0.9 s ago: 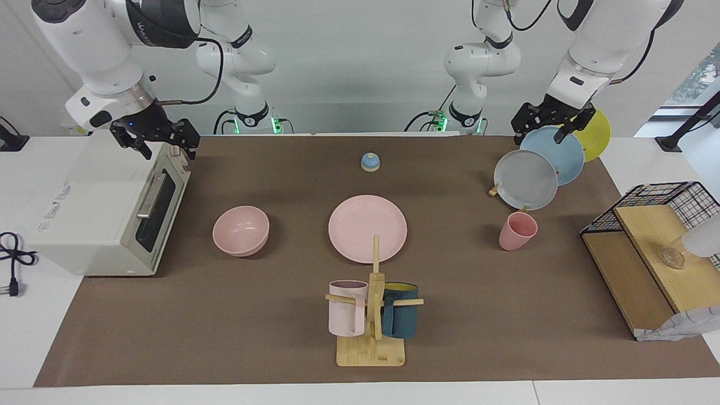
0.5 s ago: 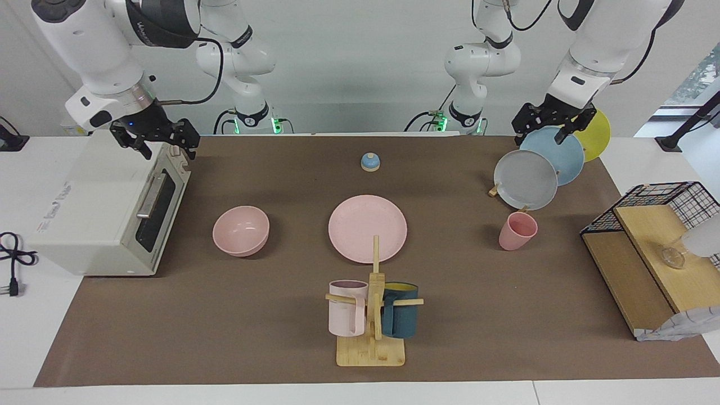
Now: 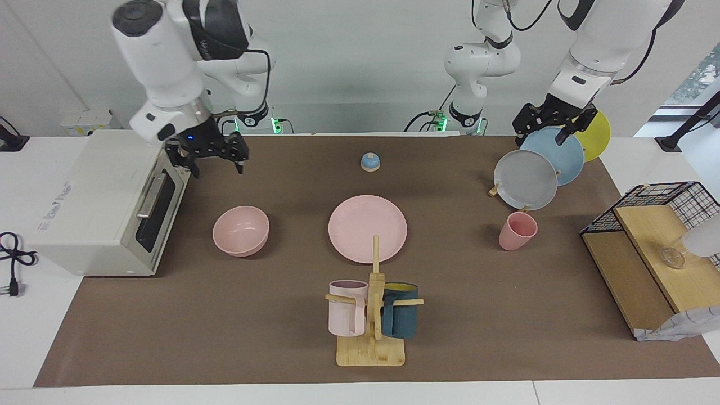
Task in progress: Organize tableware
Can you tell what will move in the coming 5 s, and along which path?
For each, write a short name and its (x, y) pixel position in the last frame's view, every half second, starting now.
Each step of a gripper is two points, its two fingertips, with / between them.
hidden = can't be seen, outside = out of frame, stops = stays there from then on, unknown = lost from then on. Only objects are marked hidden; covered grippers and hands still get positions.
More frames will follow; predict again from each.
pink bowl: (241, 231) (241, 231) (249, 229) (257, 227) (269, 226) (311, 222) (354, 219) (368, 218) stops
robot's left gripper: (520, 144)/(557, 142) (521, 144)/(558, 143) (521, 145)/(559, 144) (521, 145)/(558, 144) (522, 146)/(559, 145) (522, 147)/(559, 146) (524, 173)/(560, 171) (514, 228)/(547, 226) (503, 233)/(535, 231) (498, 234)/(528, 231) (502, 234)/(513, 233)
robot's right gripper: (198, 175)/(238, 171) (255, 227)/(288, 223) (254, 227)/(284, 223) (264, 228)/(272, 227) (300, 215)/(301, 215) (387, 212)/(389, 212) (390, 220)/(392, 220) (389, 217)/(392, 217) (351, 211)/(381, 212) (237, 165)/(279, 165) (178, 166)/(219, 168)

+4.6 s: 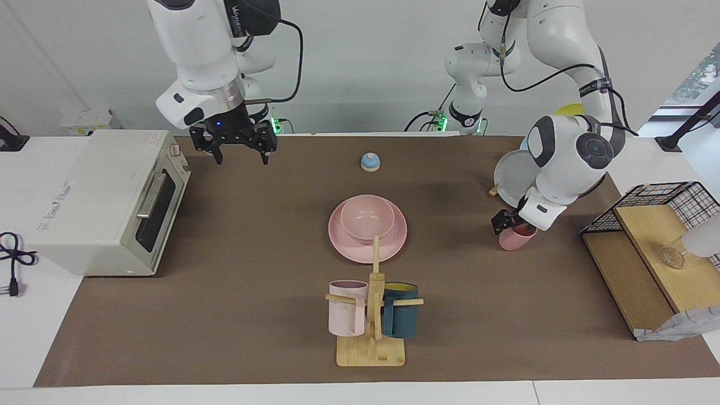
pink cup: (519, 231) (522, 230) (519, 225) (463, 194) (389, 196) (374, 204) (369, 212) stops
robot's left gripper: (497, 234)/(527, 231) (505, 233)/(510, 233) (517, 224)/(519, 224) (448, 190)/(450, 190) (371, 197)/(372, 197) (359, 206)/(360, 206) (355, 216)/(356, 215) (354, 218)/(357, 217) (354, 218)/(380, 209) (462, 178)/(497, 170) (520, 153)/(556, 150)
robot's right gripper: (219, 162)/(261, 162) (173, 166)/(214, 168) (158, 156)/(198, 159) (150, 163)/(192, 163) (153, 161)/(193, 161) (153, 160)/(193, 160) (151, 160)/(191, 160) stops

